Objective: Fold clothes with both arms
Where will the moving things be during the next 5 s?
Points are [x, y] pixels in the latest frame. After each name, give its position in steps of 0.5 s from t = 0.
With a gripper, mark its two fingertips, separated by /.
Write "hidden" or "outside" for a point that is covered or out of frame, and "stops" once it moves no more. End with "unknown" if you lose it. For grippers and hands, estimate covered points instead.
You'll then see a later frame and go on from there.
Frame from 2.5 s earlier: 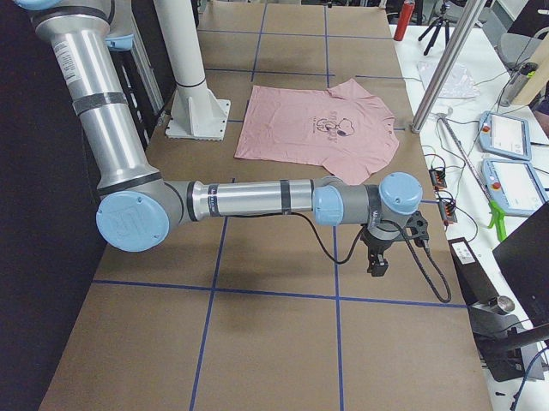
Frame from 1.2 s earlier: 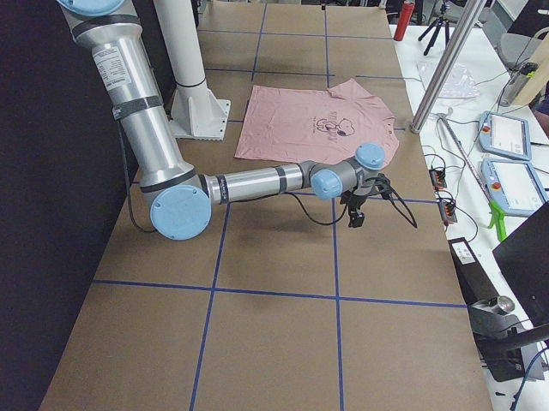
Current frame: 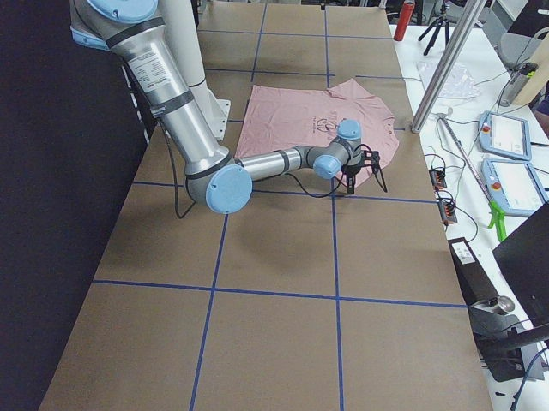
robot's left gripper: [327, 6]/[323, 12] [327, 6]/[323, 12] [327, 6]/[323, 12] [327, 6]/[323, 12] [328, 5]/[323, 11] [328, 5]/[323, 11] [329, 5]/[324, 10] [334, 12]/[329, 17] [339, 48]/[335, 52] [347, 67]/[344, 73] [349, 74]/[348, 80]
robot's right gripper: [352, 182]/[351, 194] [350, 188]/[350, 189] [355, 172]/[355, 172] [359, 148]/[359, 149] [361, 136]/[360, 147] [363, 125]/[362, 141] [363, 119]/[362, 137] [367, 131]/[367, 151] [373, 153]/[373, 176] [371, 163]/[372, 187] [369, 164]/[370, 188]

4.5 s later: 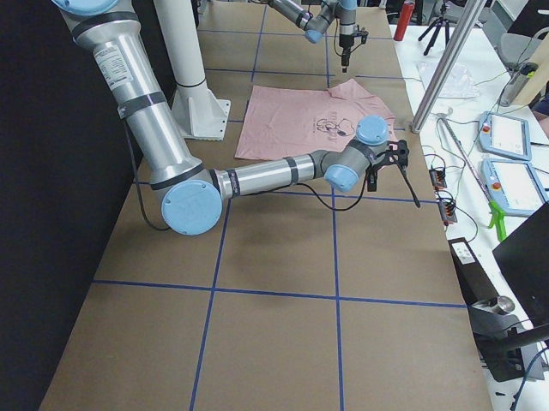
robot's left gripper: [347, 68]/[344, 73] [350, 74]/[348, 80] [349, 76]/[348, 82] [349, 78]/[348, 83] [350, 79]/[349, 84] [350, 81]/[350, 84] [353, 82]/[353, 82] [353, 97]/[353, 97] [357, 105]/[357, 105] [350, 96]/[350, 100] [334, 82]/[333, 85]
robot's right gripper: [371, 163]/[372, 187] [368, 164]/[369, 188] [368, 164]/[369, 188] [368, 163]/[369, 187] [369, 163]/[370, 187] [368, 164]/[369, 188] [370, 163]/[371, 187] [371, 164]/[374, 187] [371, 164]/[374, 187] [363, 148]/[363, 170] [318, 129]/[313, 148]

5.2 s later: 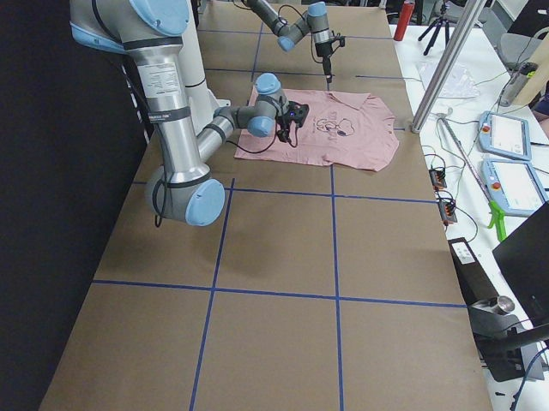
robot's left gripper: [330, 80]/[330, 84] [327, 79]/[326, 83] [319, 79]/[318, 82] [318, 79]/[318, 82] [317, 79]/[317, 82] [316, 79]/[316, 82] [280, 82]/[283, 87] [252, 84]/[256, 89] [250, 85]/[254, 91] [252, 86]/[255, 90] [253, 88]/[253, 88]
robot's right gripper: [296, 124]/[289, 141] [255, 136]/[247, 149] [244, 145]/[235, 157] [241, 149]/[233, 159] [240, 152]/[234, 159] [238, 154]/[238, 155] [239, 151]/[239, 151] stops

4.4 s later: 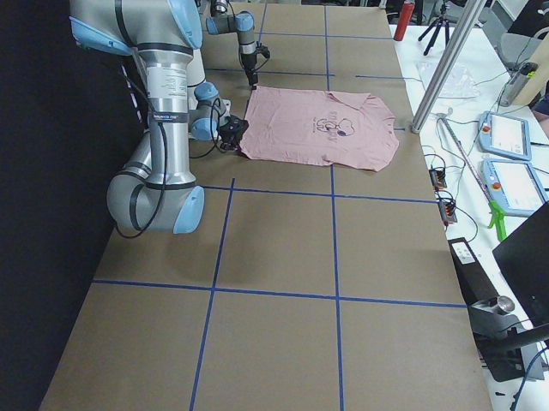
pink T-shirt: [317, 128] [311, 128] [306, 128] [304, 128] [317, 129] [330, 131] [334, 131] stops
robot's left gripper: [252, 86]/[255, 91] [254, 88]/[254, 89] [247, 82]/[247, 82] [239, 72]/[239, 72] [284, 78]/[284, 78] [328, 79]/[328, 79] [344, 75]/[344, 75] [349, 84]/[349, 84] stops
robot's right gripper: [240, 151]/[240, 151] [240, 151]/[240, 151] [234, 152]/[234, 152] [240, 143]/[240, 143] [297, 140]/[297, 141] [346, 146]/[346, 147] [364, 148]/[364, 148] [365, 156]/[365, 157] [367, 158]/[366, 159] [354, 156]/[352, 161] [313, 151]/[309, 160]

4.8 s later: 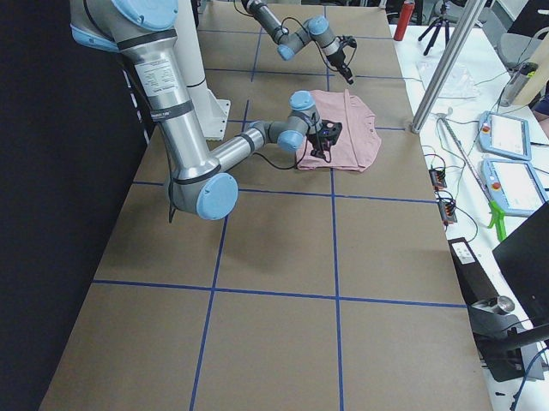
pink T-shirt: [335, 131] [335, 131] [335, 131] [332, 133] [327, 136] [320, 139] [283, 146] [275, 148] [268, 149] stops
robot's left gripper: [350, 83]/[352, 84] [349, 83]/[352, 85] [349, 83]/[351, 85] [348, 83]/[351, 85] [348, 83]/[351, 85] [347, 83]/[349, 84] [338, 84]/[340, 85] [318, 86]/[320, 87] [279, 91]/[283, 94] [270, 99]/[273, 103] [269, 102]/[272, 106]
robot's right gripper: [327, 152]/[325, 158] [300, 155]/[295, 165] [298, 159]/[293, 169] [298, 164]/[297, 166] [299, 163]/[299, 163] [270, 159]/[270, 159] [220, 147]/[220, 147] [208, 140]/[205, 145] [264, 132]/[256, 151] [298, 138]/[289, 157] [301, 142]/[292, 161]

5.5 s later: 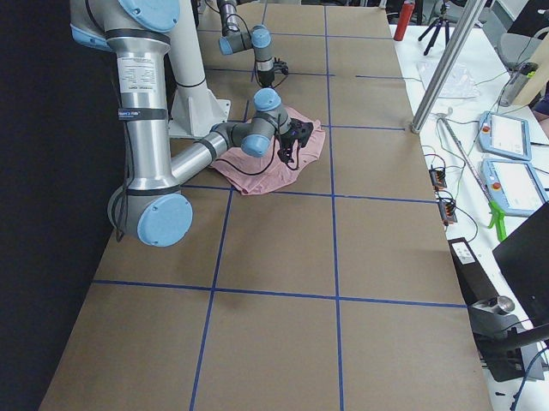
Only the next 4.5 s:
pink T-shirt: [266, 149] [275, 145] [285, 141] [296, 136] [309, 131] [314, 128] stops
robot's left gripper: [270, 103]/[272, 107] [273, 105]/[273, 105] [291, 97]/[291, 97] [340, 94]/[340, 94] [361, 95]/[363, 96] [346, 85]/[350, 86] stops
robot's right gripper: [302, 142]/[293, 162] [302, 144]/[292, 163] [301, 143]/[292, 162] [301, 137]/[292, 157] [295, 126]/[287, 145] [279, 122]/[271, 137] [270, 129]/[263, 139] [266, 132]/[259, 142] [264, 133]/[257, 143] [263, 135]/[257, 143]

